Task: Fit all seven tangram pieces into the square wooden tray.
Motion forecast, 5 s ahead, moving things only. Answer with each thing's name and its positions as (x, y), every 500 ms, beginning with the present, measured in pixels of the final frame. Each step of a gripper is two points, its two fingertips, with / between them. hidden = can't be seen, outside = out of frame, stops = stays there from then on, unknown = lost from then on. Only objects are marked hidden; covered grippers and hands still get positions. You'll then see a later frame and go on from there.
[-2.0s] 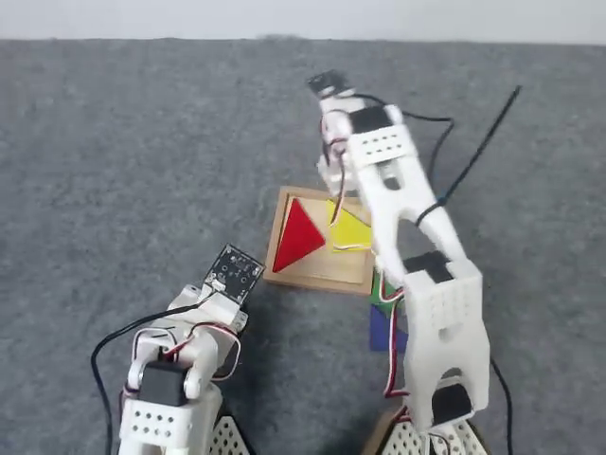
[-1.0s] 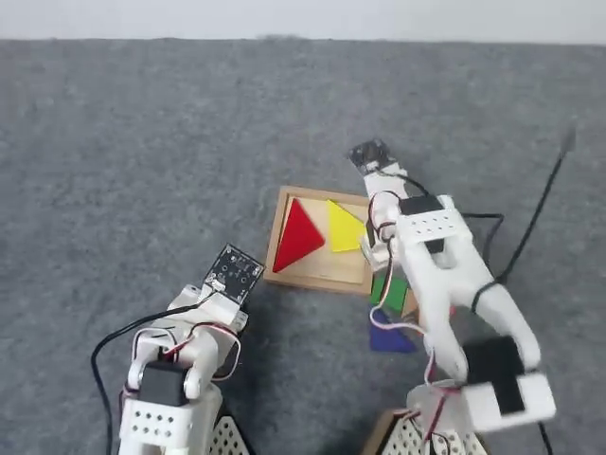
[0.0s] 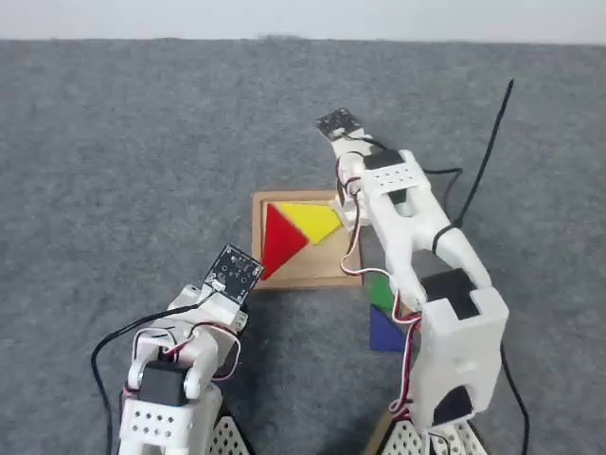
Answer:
square wooden tray: (307, 240) (305, 240) (306, 240) (318, 242) (342, 243) (347, 244) stops
large red triangle: (281, 242) (278, 242) (278, 241) (290, 244) (312, 245) stops
large yellow triangle: (313, 219) (306, 216) (305, 215) (315, 217) (339, 218) (345, 218) stops
orange parallelogram: hidden hidden hidden (439, 312) (442, 319) (443, 320) (443, 320) (443, 321) (440, 316) (427, 290) (414, 264)
small brown triangle: (413, 303) hidden hidden hidden hidden (444, 305) (444, 305) hidden hidden hidden (445, 306)
green square: (387, 293) (387, 293) (387, 293) (392, 291) (412, 296) (417, 298) stops
right gripper: (355, 226)/(364, 222) (337, 225)/(346, 221) (339, 227)/(348, 223) (359, 228)/(368, 225) (380, 229)/(388, 226) (421, 255)/(430, 253) (430, 309)/(439, 304) (436, 323)/(443, 309) (443, 326)/(443, 304) (430, 301)/(431, 280) (418, 276)/(419, 256)

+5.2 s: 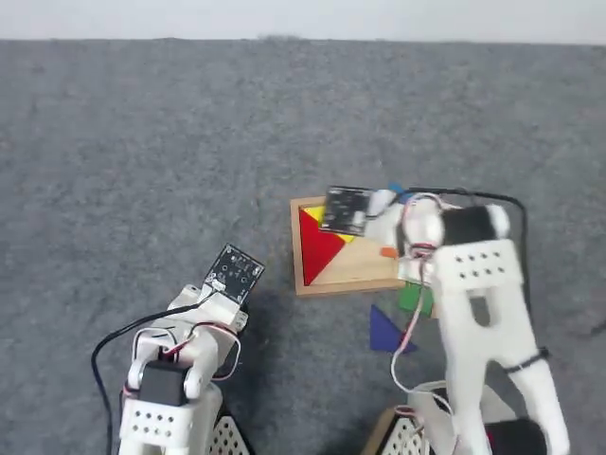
orange parallelogram: (409, 254) (385, 248) (375, 241) (371, 239) (377, 243) (368, 248) (358, 251) (358, 250) (337, 265) (331, 273) (331, 273)
right gripper: (413, 266)/(415, 246) (383, 254)/(391, 238) (368, 237)/(384, 232) (365, 231)/(383, 230) (379, 239)/(392, 237) (371, 249)/(381, 246) (359, 251)/(368, 247) (364, 240)/(373, 236) (343, 263)/(352, 259) (331, 278)/(340, 274) (386, 269)/(395, 267)

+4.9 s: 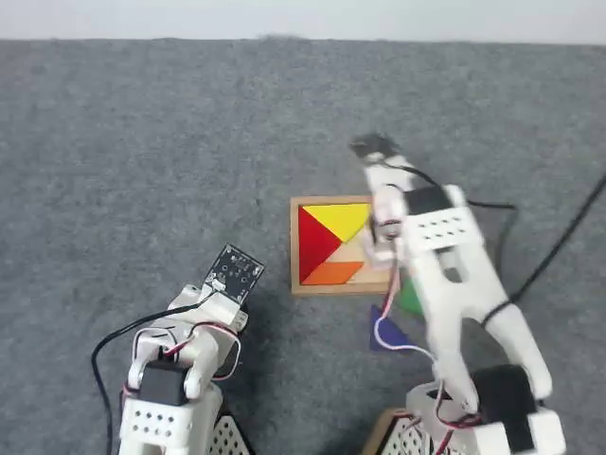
small brown triangle: hidden hidden hidden hidden (483, 309) (483, 309) (483, 309) (483, 309) (486, 305) (471, 281) (435, 258)
right gripper: (383, 264)/(392, 262) (396, 289)/(404, 287) (417, 302)/(426, 300) (447, 299)/(457, 300) (462, 301)/(473, 304) (465, 303)/(486, 311) (468, 298)/(493, 312) (478, 294)/(497, 309) (481, 292)/(496, 306) (463, 271)/(480, 279) (426, 248)/(444, 254)

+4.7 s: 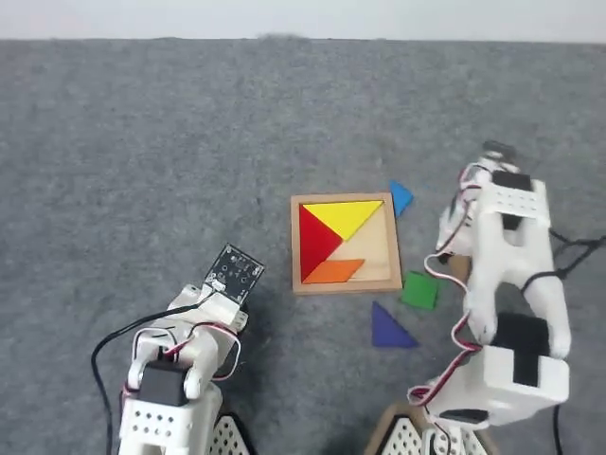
small brown triangle: (461, 266) (417, 252) (373, 239) (338, 227) (339, 226) (340, 226) (340, 226) (340, 227) (344, 246) (345, 252) (345, 253)
right gripper: (453, 257)/(471, 263) (408, 243)/(426, 248) (363, 228)/(381, 233) (326, 217)/(347, 221) (328, 199)/(348, 199) (334, 200)/(347, 197) (353, 208)/(362, 204) (341, 214)/(351, 211) (348, 240)/(357, 236) (370, 254)/(380, 250) (394, 266)/(404, 263)

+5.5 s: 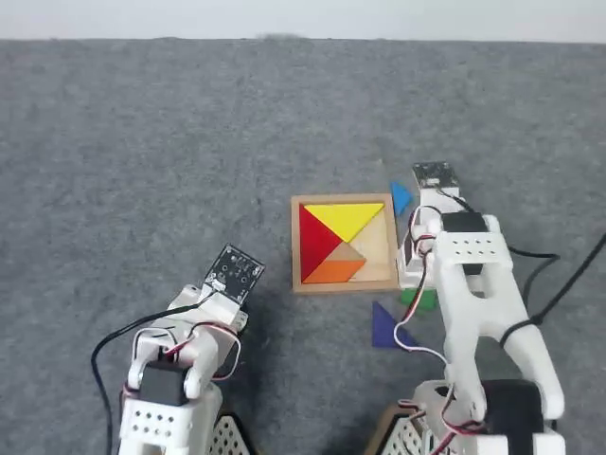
green square: (419, 291) (421, 291) hidden hidden (436, 266) (431, 251) (434, 242) (406, 237) (371, 239) (365, 242) (367, 238)
right gripper: (415, 285)/(425, 284) (401, 296)/(434, 297) (413, 284)/(451, 285) (424, 269)/(459, 268) (424, 258)/(455, 254) (414, 255)/(448, 249) (418, 247)/(451, 241) (392, 245)/(421, 230) (360, 250)/(383, 227) (354, 254)/(376, 230) (356, 250)/(379, 226)

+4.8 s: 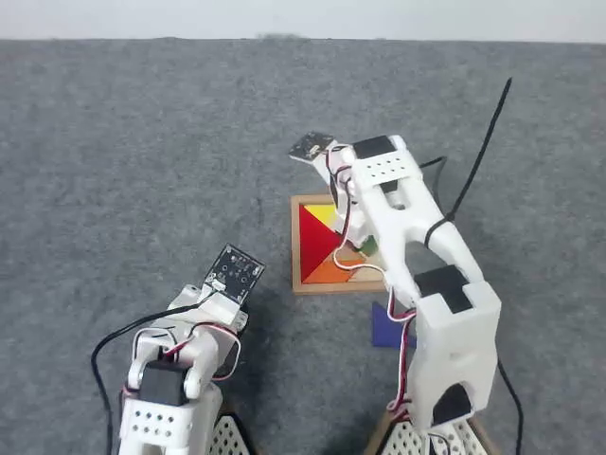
small light blue triangle: (400, 197) (400, 197) (400, 197) hidden hidden hidden (400, 202) (406, 200) (415, 189) (404, 192) (378, 234)
right gripper: (356, 249)/(379, 226) (356, 250)/(379, 227) (364, 235)/(387, 213) (380, 223)/(396, 210) (393, 232)/(404, 223) (392, 219)/(407, 209) (391, 207)/(410, 195) (396, 200)/(415, 190) (405, 189)/(421, 180) (395, 194)/(409, 183) (370, 240)/(377, 225)

